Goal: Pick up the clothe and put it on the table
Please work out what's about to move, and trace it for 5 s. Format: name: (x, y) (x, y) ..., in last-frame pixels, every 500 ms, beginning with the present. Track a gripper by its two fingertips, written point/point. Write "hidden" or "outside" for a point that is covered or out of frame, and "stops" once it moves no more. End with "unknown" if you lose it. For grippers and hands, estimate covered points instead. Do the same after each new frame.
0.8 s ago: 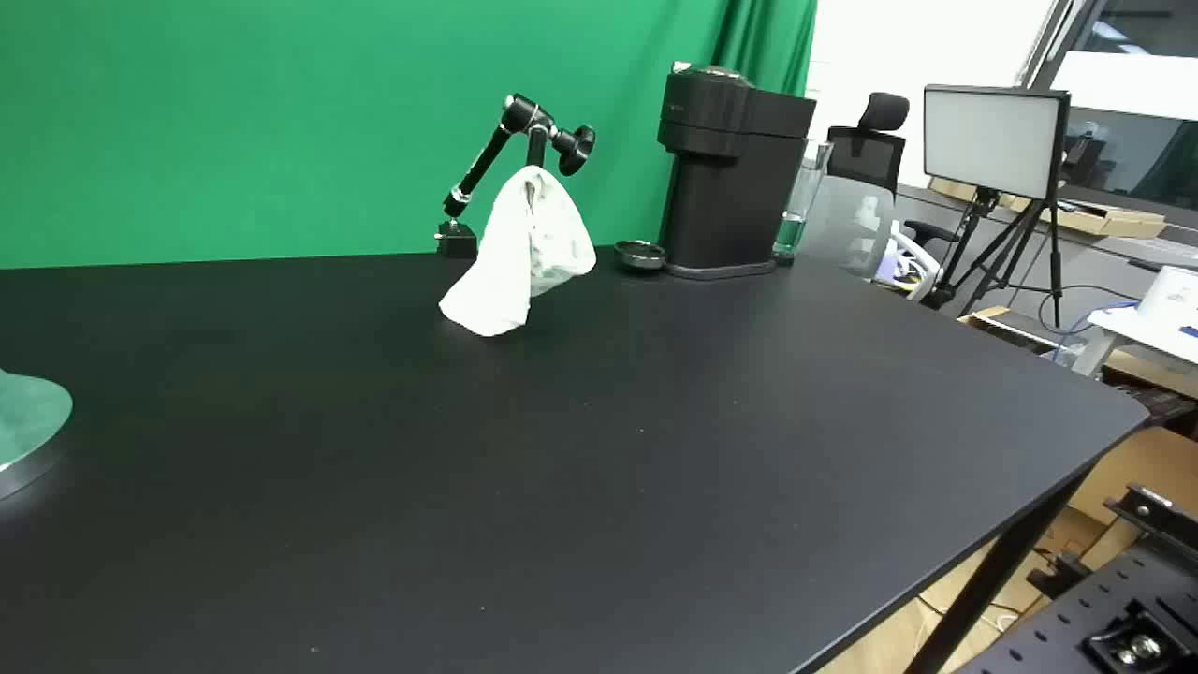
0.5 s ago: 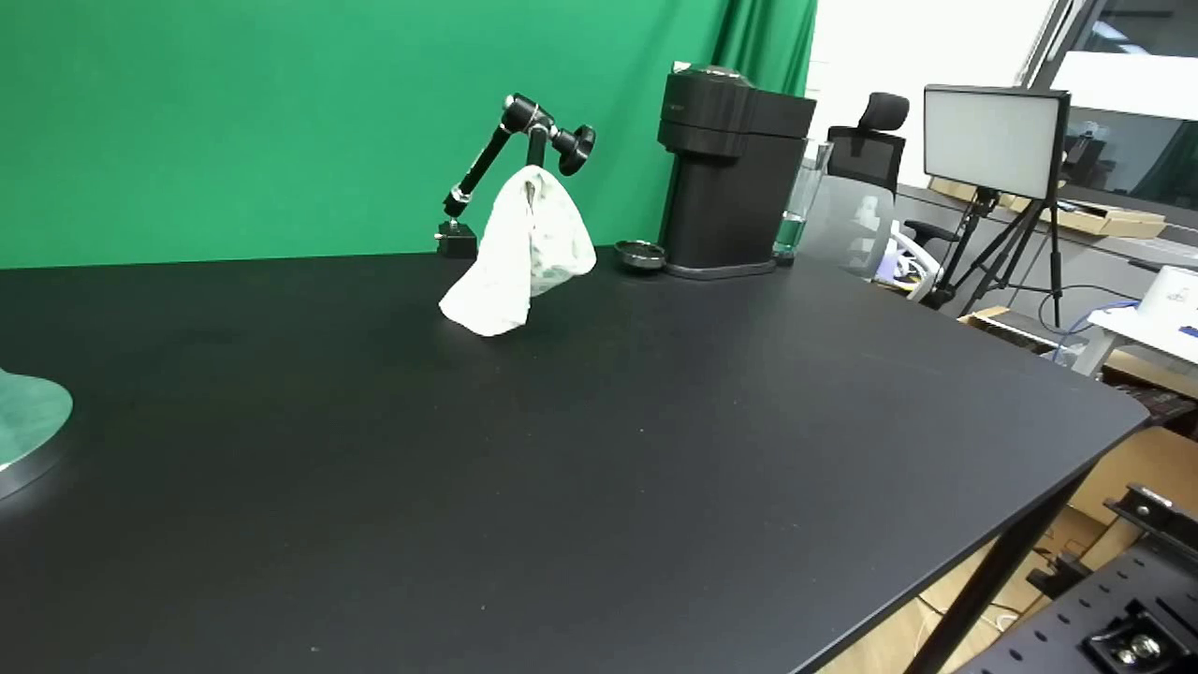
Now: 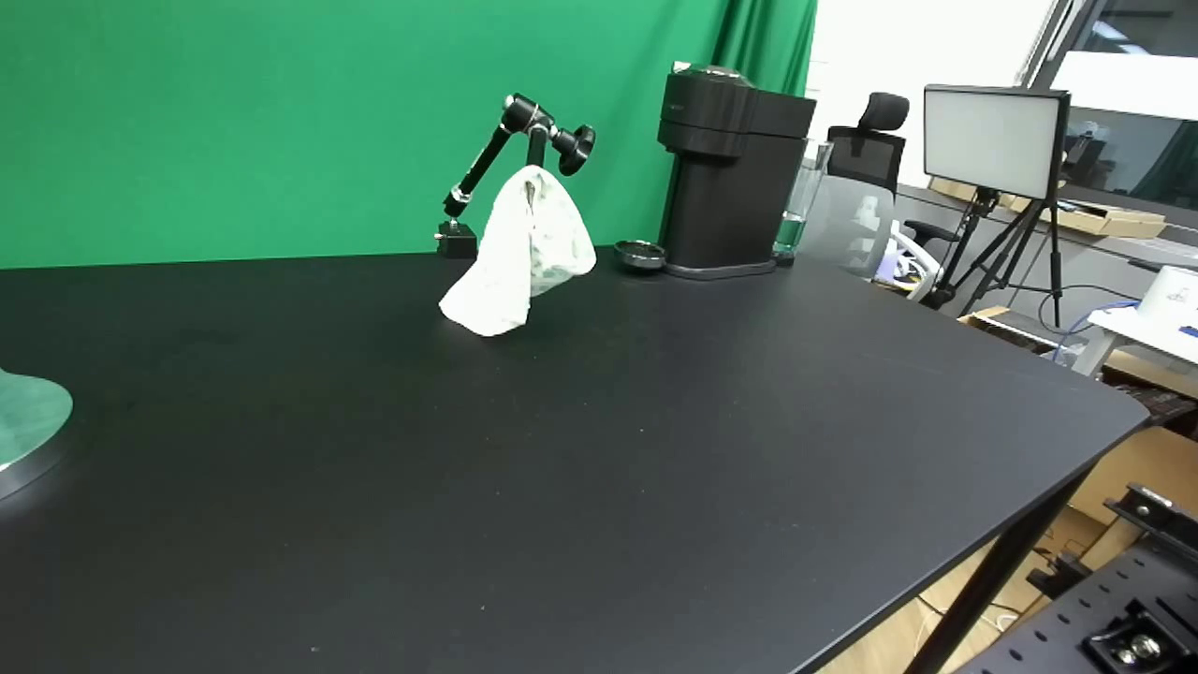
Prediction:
white cloth: (518, 257) (518, 257) (518, 257) (518, 257) (518, 257) (518, 257) (518, 257) (518, 256) (517, 254) (515, 253) (487, 253)
gripper: outside outside (612, 51)/(520, 22) (579, 68)/(503, 58) (589, 90)/(503, 78) (613, 145)/(525, 138) (603, 156)/(516, 148) (590, 167)/(508, 160) (561, 184)/(522, 181) (534, 183)/(531, 183) (497, 179)/(494, 178)

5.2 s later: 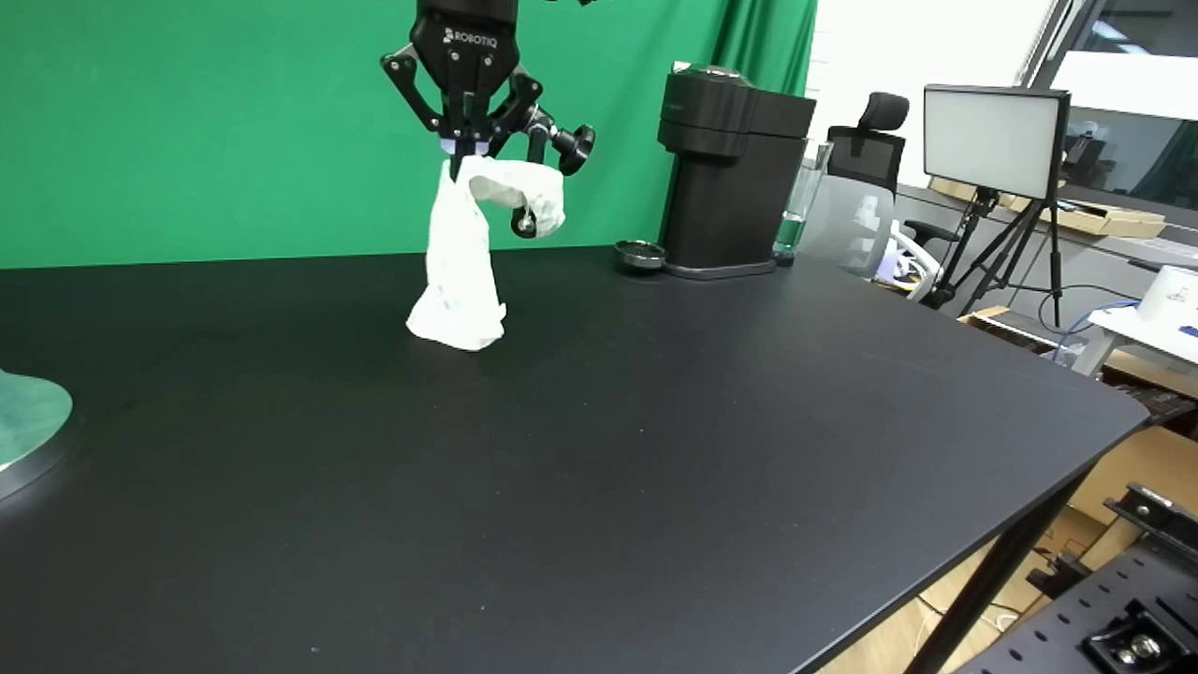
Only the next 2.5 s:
white cloth: (475, 253) (424, 283) (412, 343) (395, 410) stops
gripper: (463, 182)/(460, 182) (416, 211)/(412, 211) (415, 261)/(409, 262) (452, 270)/(391, 281) (481, 256)/(383, 279) (465, 177)/(373, 209)

